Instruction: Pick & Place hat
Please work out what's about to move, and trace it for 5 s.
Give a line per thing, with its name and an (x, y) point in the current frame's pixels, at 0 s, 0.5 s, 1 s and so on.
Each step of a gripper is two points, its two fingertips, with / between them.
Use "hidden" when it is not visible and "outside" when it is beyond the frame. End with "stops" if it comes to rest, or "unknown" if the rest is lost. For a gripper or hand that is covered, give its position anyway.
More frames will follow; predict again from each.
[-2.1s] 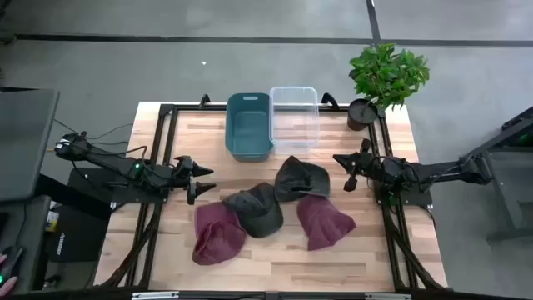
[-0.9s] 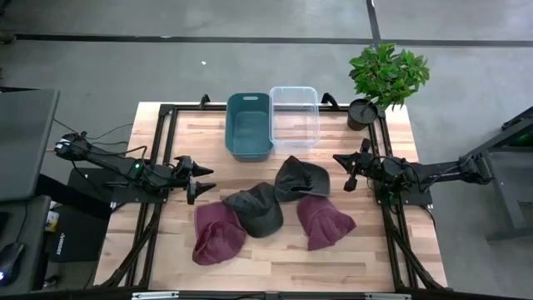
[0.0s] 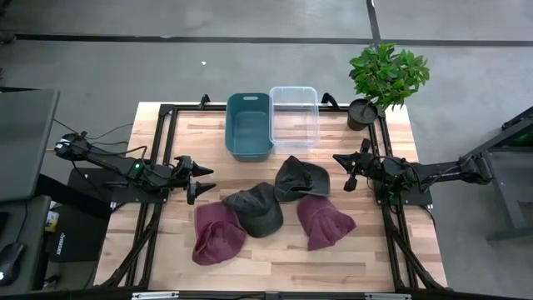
robot's left gripper: (213, 172)/(216, 185) (213, 171)/(216, 183) (213, 174)/(216, 186) (214, 174)/(215, 187) (215, 170)/(217, 181) (216, 186)/(212, 198) (216, 188)/(212, 200) (213, 198)/(206, 209) (208, 197)/(201, 203) (200, 199)/(188, 200) (204, 199)/(202, 195)

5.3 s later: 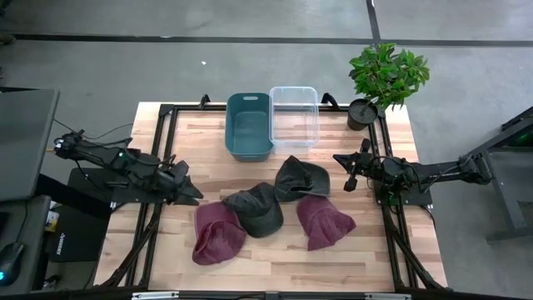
robot's left gripper: (198, 204)/(203, 198) (183, 197)/(196, 191) (190, 209)/(206, 205) (189, 220)/(205, 216) (191, 225)/(207, 221) (192, 226)/(208, 223) (195, 231)/(211, 231) (199, 239)/(214, 241) (199, 250)/(214, 253) stops

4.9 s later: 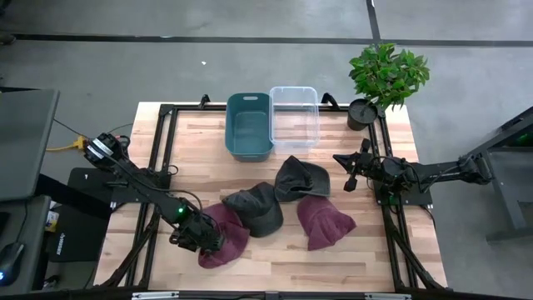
maroon cap: (222, 236) (221, 235) (215, 231) (206, 225) (190, 226) (180, 225) (202, 210) (225, 195) (240, 175) (254, 154) (267, 133)
dark grey cap: (255, 209) (255, 209) (252, 208) (246, 207) (235, 208) (226, 208) (234, 201) (242, 195) stops
robot's left gripper: (196, 251)/(211, 254) (202, 250)/(204, 250) (203, 243)/(203, 243) (193, 234)/(193, 234) (175, 234)/(175, 234) (166, 236)/(166, 236) (195, 211)/(195, 211) (206, 204)/(206, 204) (237, 188)/(237, 188) (255, 179)/(255, 179) (252, 154)/(252, 154)
robot's right gripper: (333, 156)/(333, 156) (333, 156)/(333, 156) (333, 156)/(333, 156) (333, 156)/(333, 156) (333, 156)/(333, 156) (332, 158)/(332, 158) (330, 170)/(330, 170) (331, 170)/(331, 170) (331, 158)/(331, 158) (311, 166)/(311, 164) (303, 166)/(304, 155)

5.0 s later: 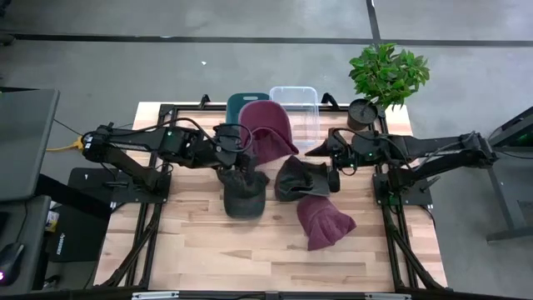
maroon cap: (267, 133) (269, 131) (268, 130) (267, 131) (268, 134) (268, 135) (268, 139) (269, 141) (274, 130) (286, 110) (295, 107)
robot's left gripper: (252, 154)/(252, 154) (252, 154)/(252, 154) (254, 153)/(254, 153) (255, 155)/(255, 155) (255, 156)/(255, 156) (255, 157)/(255, 157) (254, 157)/(257, 159) (246, 143)/(259, 150) (222, 127)/(236, 132) (204, 126)/(219, 131) (199, 125)/(214, 132)
robot's right gripper: (303, 166)/(304, 155) (297, 160)/(299, 146) (282, 160)/(284, 147) (278, 148)/(282, 134) (278, 148)/(282, 136) (280, 143)/(280, 142) (280, 144)/(280, 144) (282, 144)/(282, 144) (288, 134)/(288, 134) (302, 115)/(302, 115) (308, 111)/(308, 111)

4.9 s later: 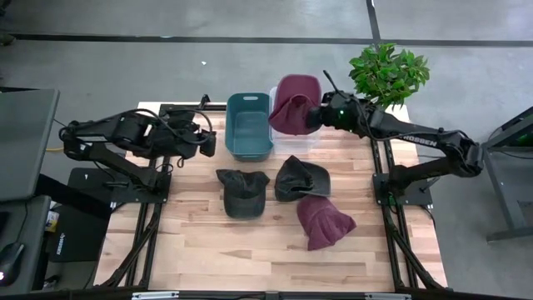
maroon cap: (296, 105) (292, 113) (290, 117) (291, 120) (292, 123) stops
robot's right gripper: (309, 110)/(309, 110) (302, 118)/(302, 118) (301, 118)/(305, 118) (304, 113)/(311, 112) (304, 115)/(310, 114) (303, 132)/(307, 127) (315, 159)/(318, 152) (331, 198)/(334, 191) (339, 231)/(341, 221) (338, 240)/(345, 233) (329, 235)/(337, 230)

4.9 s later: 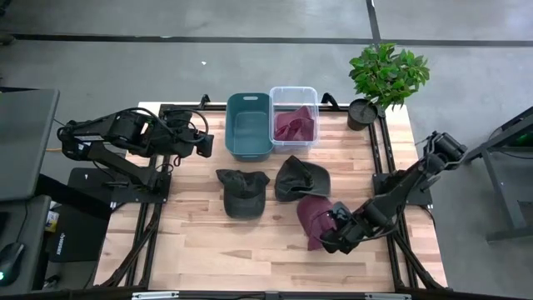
maroon cap: (324, 222) (324, 222) (324, 222) (322, 223) (320, 219) (315, 207) (306, 197) (300, 185) (296, 184) (298, 183) (301, 179)
robot's left gripper: (198, 130)/(213, 136) (198, 132)/(213, 137) (198, 133)/(212, 139) (198, 132)/(212, 139) (198, 133)/(213, 139) (199, 133)/(213, 139) (208, 138)/(221, 143) (224, 152)/(237, 158) (242, 164)/(254, 171) (263, 172)/(275, 176) (272, 163)/(283, 165)
robot's right gripper: (331, 238)/(338, 233) (327, 230)/(335, 226) (326, 232)/(335, 228) (330, 230)/(330, 230) (324, 228)/(325, 228) (323, 214)/(323, 214) (314, 196)/(314, 196) (306, 183)/(306, 183) (302, 182)/(302, 182) (303, 186)/(303, 186) (310, 173)/(310, 173)

